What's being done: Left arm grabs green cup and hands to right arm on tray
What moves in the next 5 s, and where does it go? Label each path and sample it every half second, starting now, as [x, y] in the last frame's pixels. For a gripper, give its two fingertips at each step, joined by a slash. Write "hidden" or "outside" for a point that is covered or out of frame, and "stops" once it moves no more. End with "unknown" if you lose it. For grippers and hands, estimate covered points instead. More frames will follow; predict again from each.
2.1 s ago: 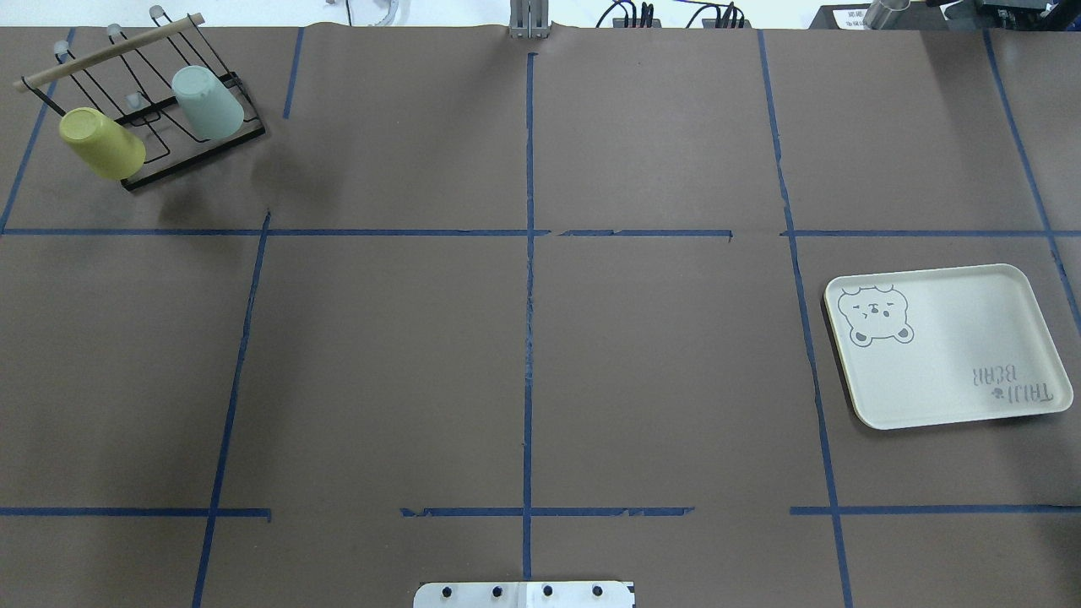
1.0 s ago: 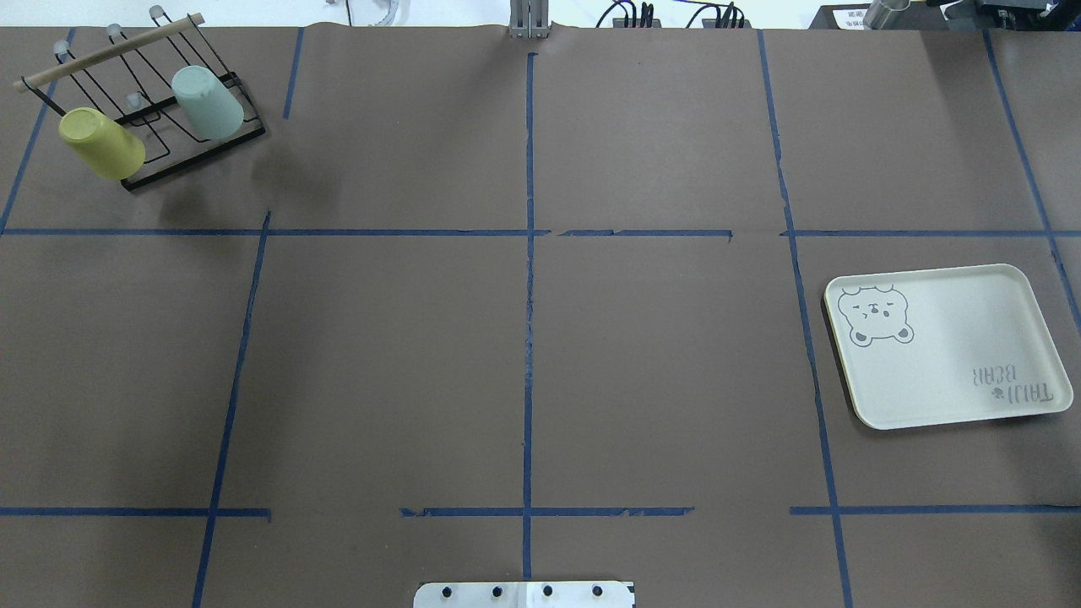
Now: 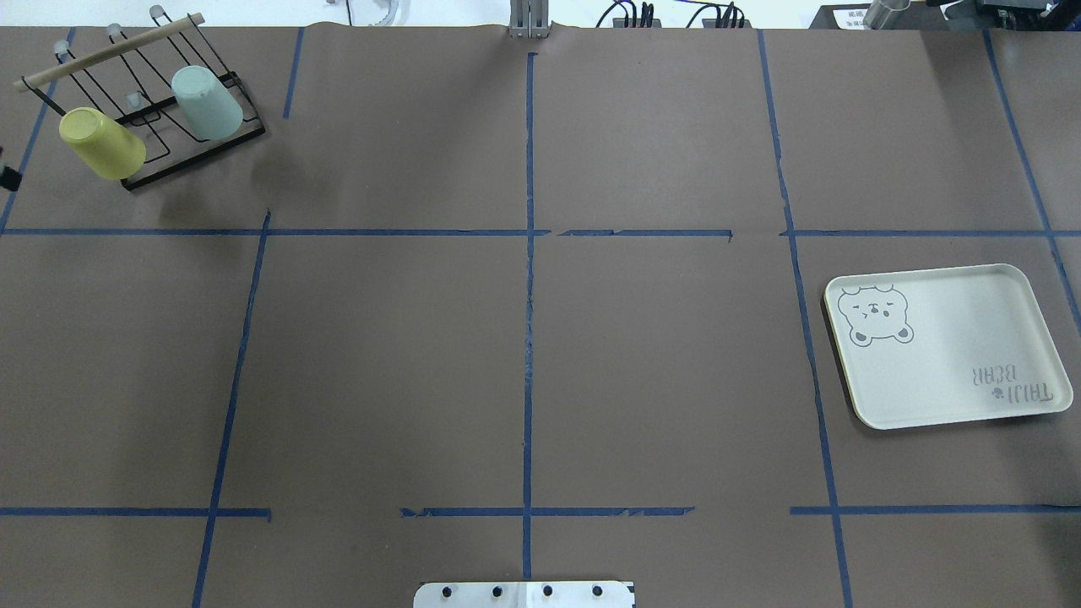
pale green cup: [208, 103] [208, 103] [208, 103] [207, 103] [203, 104] [199, 105] [174, 70] [177, 50] [293, 115] [435, 209] [475, 252]
robot's left gripper: outside/[32, 178] [93, 106]/[164, 101] [142, 80]/[211, 81] [164, 79]/[230, 81] [171, 97]/[235, 100] [180, 102]/[227, 103] [147, 55]/[196, 52] [140, 33]/[193, 27] [286, 123]/[334, 106] [425, 218]/[465, 191] [467, 261]/[495, 225]
robot's right gripper: outside outside outside outside outside outside outside outside [913, 315]/[968, 309] [702, 294]/[757, 311] [629, 291]/[667, 326]

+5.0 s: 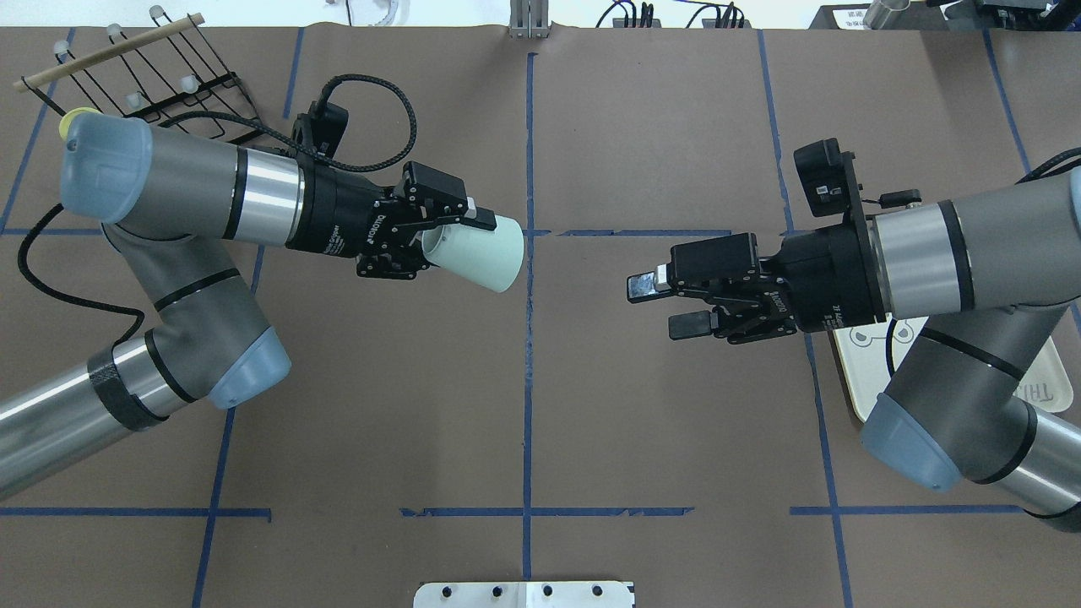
pale green cup: [475, 252] [495, 290] [493, 326] [495, 341] [497, 354] [500, 357] [503, 361] [501, 357] [491, 342] stops
robot's left gripper: [467, 261]/[495, 225] [499, 300]/[509, 254] [509, 352]/[500, 303] [511, 361]/[499, 310] [521, 370]/[509, 319] [529, 375]/[517, 324] [529, 375]/[516, 323] [527, 369]/[511, 310] [519, 370]/[496, 296] [516, 367]/[492, 293] [503, 366]/[479, 293]
robot's right gripper: [629, 291]/[667, 326] [612, 278]/[631, 325] [578, 275]/[593, 326] [545, 283]/[560, 335] [528, 290]/[543, 344] [507, 303]/[523, 350] [502, 317]/[509, 336] [505, 310]/[509, 324] [508, 317]/[509, 320] [513, 327]/[514, 329] [524, 327]/[524, 329]

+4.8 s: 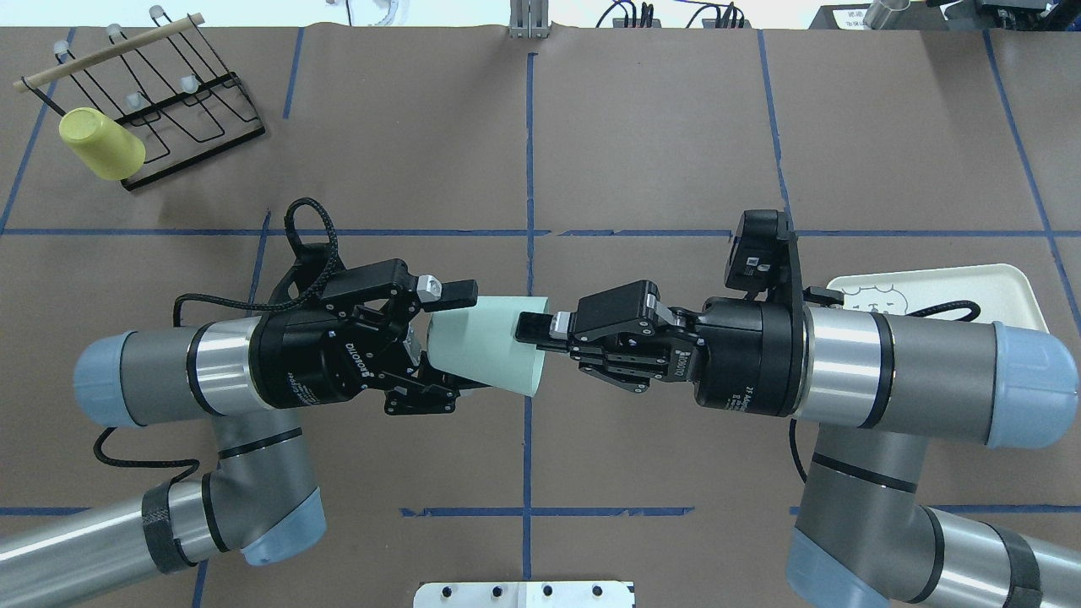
pale green cup: [488, 343] [503, 346] [534, 336] [611, 309] [746, 285] [857, 293] [959, 304] [985, 333] [971, 328] stops
robot's left gripper: [507, 368]/[483, 295] [490, 359]/[466, 289] [479, 351]/[456, 282] [441, 296]/[421, 227] [379, 217]/[391, 156] [316, 181]/[355, 135] [282, 185]/[336, 149] [270, 186]/[329, 157] stops
robot's right gripper: [518, 327]/[518, 329] [534, 328]/[535, 330] [553, 321]/[553, 323] [656, 288]/[656, 290] [773, 263]/[774, 264] [888, 262]/[890, 263] [960, 306]/[963, 306] [965, 327]/[967, 327] [950, 321]/[953, 320] [954, 322]/[956, 322] [950, 302]/[997, 295]

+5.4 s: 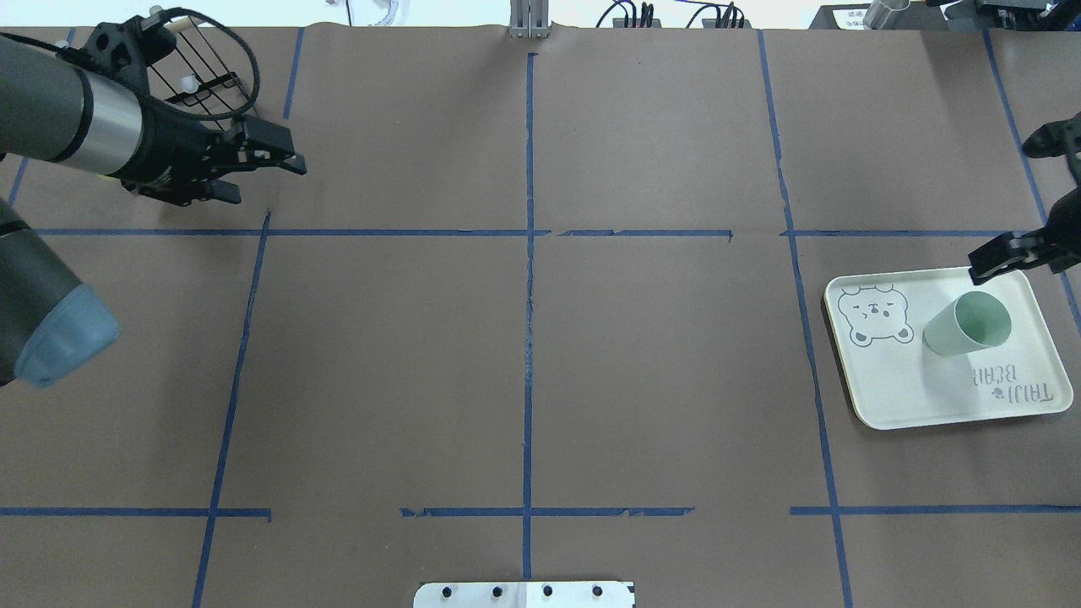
robot's left gripper: [181, 226]/[243, 212] outside/[45, 252] outside outside outside outside outside outside outside outside outside
robot's right gripper: [1046, 255]/outside outside outside outside outside outside outside outside outside outside outside

